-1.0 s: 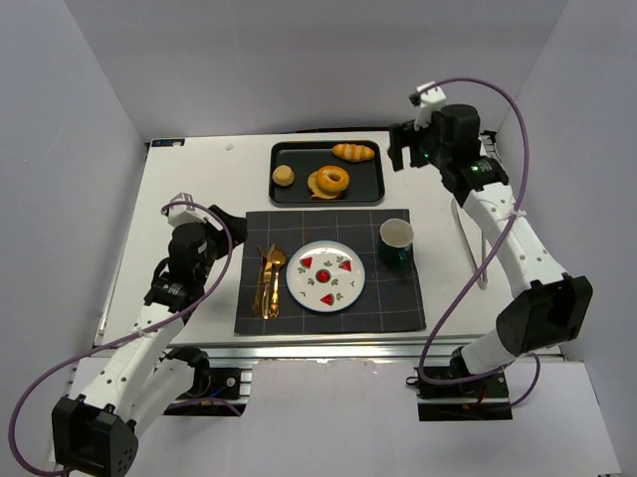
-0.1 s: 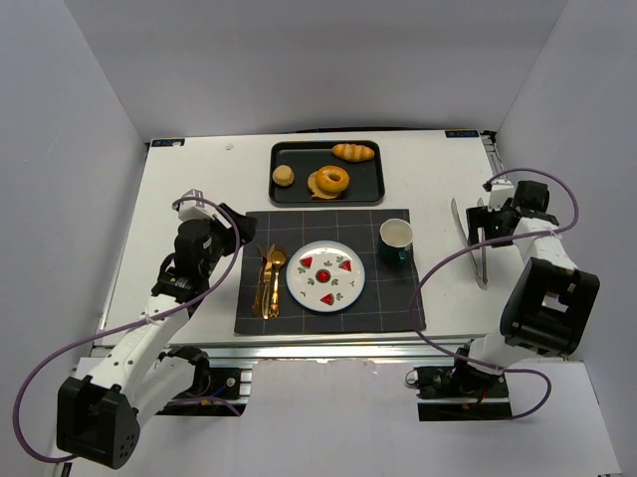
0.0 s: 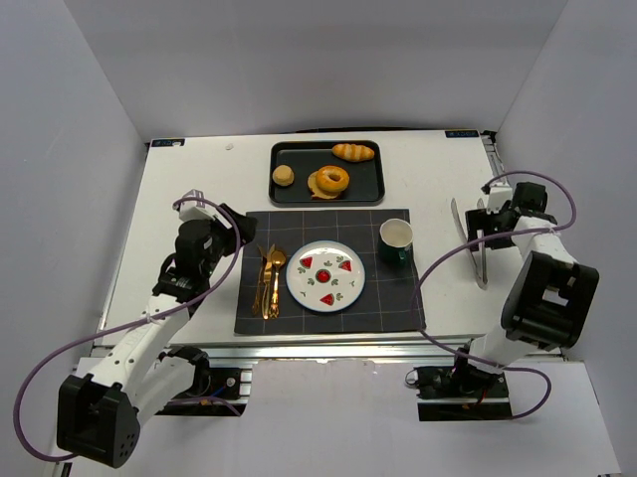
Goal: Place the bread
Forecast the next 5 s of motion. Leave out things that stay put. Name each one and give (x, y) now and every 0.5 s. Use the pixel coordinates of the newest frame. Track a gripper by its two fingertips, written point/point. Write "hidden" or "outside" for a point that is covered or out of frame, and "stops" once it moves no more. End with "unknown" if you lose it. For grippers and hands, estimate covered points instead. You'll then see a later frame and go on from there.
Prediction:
metal tongs: (474, 243) (474, 243) (471, 235) (451, 210) (371, 168) (362, 176) (363, 178) (366, 185) (368, 208) (370, 239) (372, 268)
golden bagel: (332, 179) (332, 179) (332, 179) (332, 179) (332, 179) (332, 179) (332, 179) (332, 179) (330, 203) (327, 236) (323, 268)
robot's right gripper: (469, 246)/(499, 242) (464, 250)/(485, 248) (473, 248)/(480, 247) (450, 206)/(454, 204) (374, 178)/(377, 170) (364, 184)/(368, 174) (364, 186)/(370, 174) (366, 194)/(372, 180) (367, 195)/(371, 186) (374, 216)/(377, 207) (377, 275)/(377, 262)

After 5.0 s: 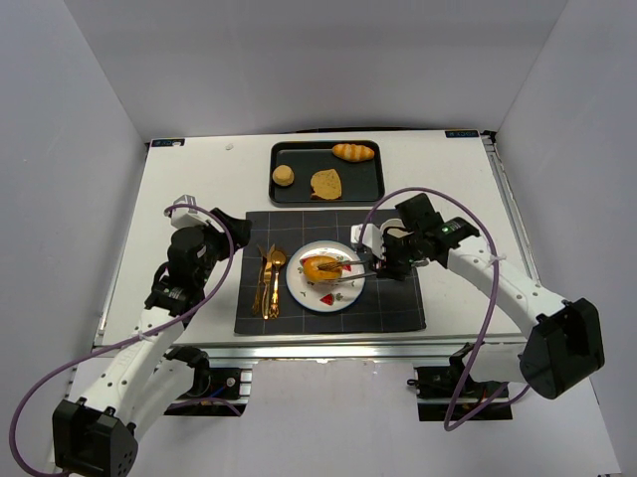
metal tongs: (372, 268) (364, 236) (356, 204) (354, 194) (352, 195) (357, 193) (362, 188) (369, 223) (376, 260) (382, 265) (414, 230)
slice of bread: (325, 184) (325, 184) (325, 184) (325, 184) (325, 184) (329, 179) (328, 177) (327, 212) (327, 249) (326, 263) (326, 263)
robot's left gripper: (229, 231)/(249, 221) (229, 231)/(248, 221) (230, 232)/(248, 222) (231, 235)/(249, 224) (231, 235)/(250, 224) (232, 235)/(251, 225) (232, 236)/(251, 225) (232, 236)/(251, 225) (232, 236)/(251, 226) (231, 236)/(250, 226) (245, 231)/(245, 231)
robot's right gripper: (376, 276)/(377, 261) (372, 266)/(373, 250) (352, 201)/(356, 192) (357, 201)/(362, 190) (356, 203)/(361, 193) (364, 198)/(366, 192) (365, 193)/(368, 188) (379, 229)/(381, 223) (384, 276)/(385, 270) (381, 274)/(383, 261) (406, 217)/(407, 216)

